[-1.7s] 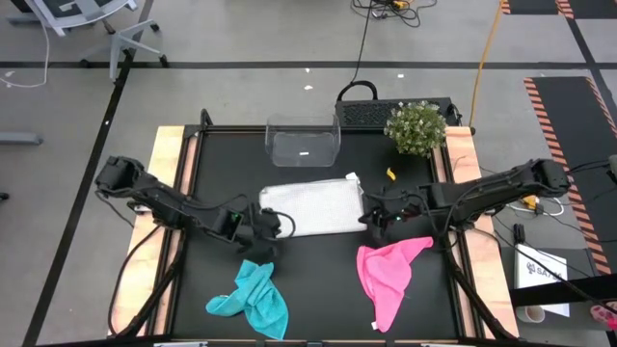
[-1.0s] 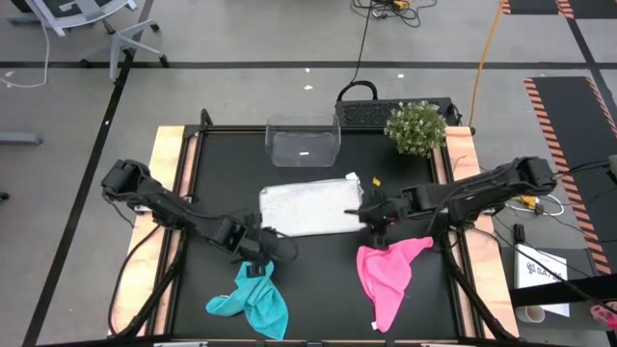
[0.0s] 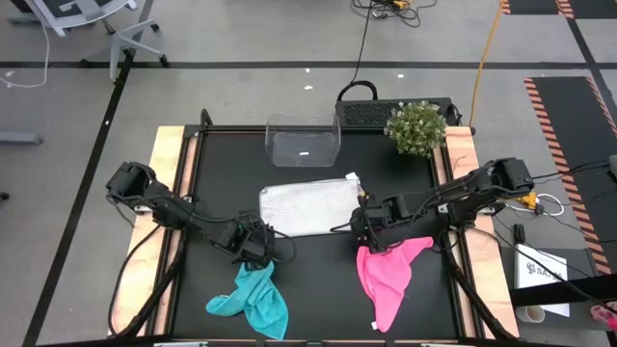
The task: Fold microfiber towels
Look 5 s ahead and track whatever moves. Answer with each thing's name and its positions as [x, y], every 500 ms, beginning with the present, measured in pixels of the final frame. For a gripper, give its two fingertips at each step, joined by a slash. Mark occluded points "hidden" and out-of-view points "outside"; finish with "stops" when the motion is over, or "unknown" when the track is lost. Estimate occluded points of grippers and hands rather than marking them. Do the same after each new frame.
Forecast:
left gripper: [262, 238]/[272, 228] [263, 237]/[271, 228] [264, 236]/[271, 229] [265, 235]/[270, 229] [266, 233]/[269, 229] [266, 232]/[269, 229] [266, 232]/[269, 229] [266, 226]/[269, 223] [265, 213]/[267, 210] [267, 206]/[268, 202] [268, 199]/[269, 195]
right gripper: [367, 233]/[359, 224] [367, 232]/[359, 223] [366, 231]/[359, 223] [365, 229]/[360, 223] [363, 227]/[360, 223] [362, 227]/[361, 224] [362, 227]/[361, 225] [364, 221]/[362, 217] [363, 206]/[361, 202] [363, 199]/[361, 195] [362, 192]/[361, 188]

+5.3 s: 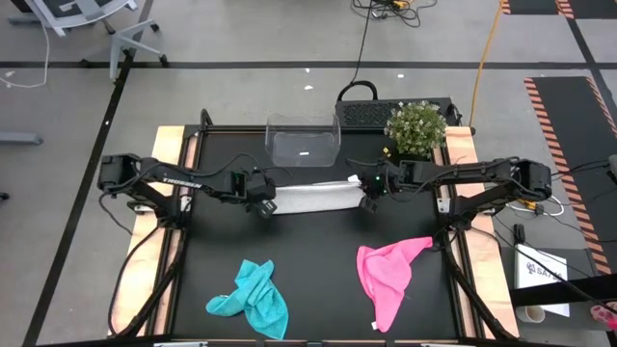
left gripper: [269, 195]/[270, 191] [270, 198]/[271, 189] [272, 205]/[273, 191] [275, 210]/[276, 193] [276, 209]/[278, 196] [277, 205]/[278, 200] [278, 210]/[279, 206] [277, 215]/[278, 211] stops
right gripper: [362, 188]/[361, 184] [361, 191]/[359, 182] [357, 200]/[355, 185] [356, 205]/[353, 189] [355, 203]/[352, 190] [353, 198]/[352, 193] [354, 204]/[353, 200] [358, 205]/[357, 200] [364, 207]/[362, 193] [360, 207]/[357, 193] [359, 204]/[357, 196]

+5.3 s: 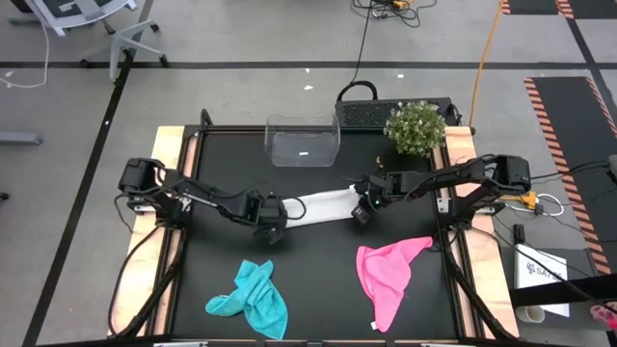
white microfiber towel: [318, 207] [322, 207] [326, 206] [329, 205] [322, 202] [307, 207] [300, 210] [293, 213] stops
left gripper: [281, 216]/[281, 212] [283, 216]/[284, 212] [286, 216]/[287, 212] [287, 217]/[287, 211] [276, 221]/[276, 206] [260, 216]/[262, 202] [259, 217]/[261, 203] [257, 219]/[260, 204] [259, 219]/[261, 204] [265, 226]/[266, 211] [274, 236]/[271, 221]
right gripper: [359, 201]/[358, 198] [364, 200]/[364, 196] [370, 199]/[369, 195] [373, 196]/[372, 192] [359, 190]/[358, 186] [327, 196]/[326, 192] [310, 204]/[309, 200] [293, 211]/[292, 207] [297, 216]/[295, 202] [312, 210]/[309, 193] [327, 200]/[324, 185]

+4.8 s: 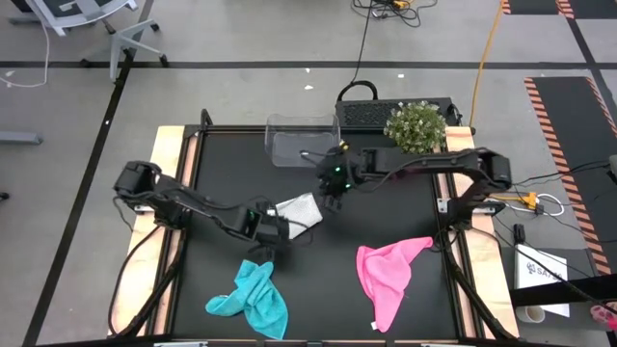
left gripper: [273, 237]/[271, 222] [277, 235]/[271, 221] [280, 234]/[272, 220] [282, 232]/[271, 219] [281, 233]/[269, 219] [283, 234]/[270, 219] [284, 233]/[271, 218] [284, 231]/[272, 215] [284, 228]/[273, 214] [281, 222]/[276, 215] [277, 218]/[273, 214]
right gripper: [324, 200]/[321, 184] [333, 200]/[329, 187] [341, 200]/[338, 190] [348, 200]/[344, 192] stops

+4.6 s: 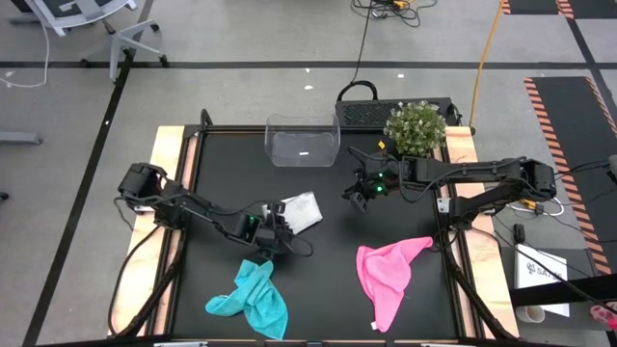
white microfiber towel: [294, 215] [292, 213] [290, 211] [288, 211] [287, 212] [287, 212] [287, 212] [290, 212] [302, 215] [318, 217] [324, 216]
left gripper: [281, 221]/[277, 216] [276, 218]/[273, 214] [274, 215]/[271, 211] [271, 216]/[269, 210] [265, 222]/[265, 208] [263, 223]/[264, 208] [262, 223]/[263, 207] [263, 221]/[264, 205] [265, 219]/[266, 204] [280, 218]/[280, 203] [304, 226]/[303, 209]
right gripper: [348, 200]/[344, 192] [348, 200]/[344, 192] [348, 200]/[344, 192] [348, 200]/[344, 192] [344, 200]/[340, 190] [324, 206]/[320, 195] [300, 214]/[296, 201] [305, 211]/[304, 207] [318, 212]/[317, 208] [333, 211]/[332, 207] [342, 206]/[341, 202]

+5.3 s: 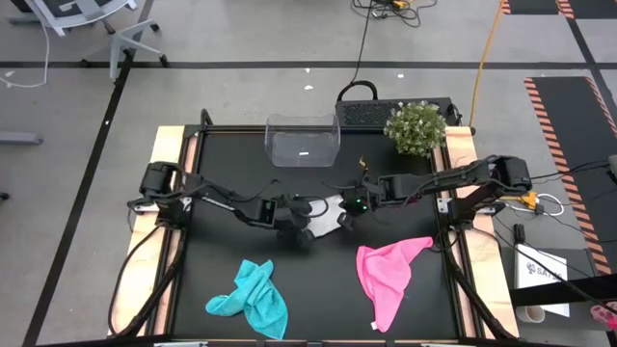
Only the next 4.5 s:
right gripper: [342, 208]/[341, 204] [342, 207]/[341, 202] [343, 208]/[340, 199] [342, 210]/[338, 197] [340, 208]/[336, 195] [341, 208]/[336, 195] [340, 215]/[334, 202] [336, 220]/[332, 207] [332, 221]/[330, 210] [328, 222]/[328, 213]

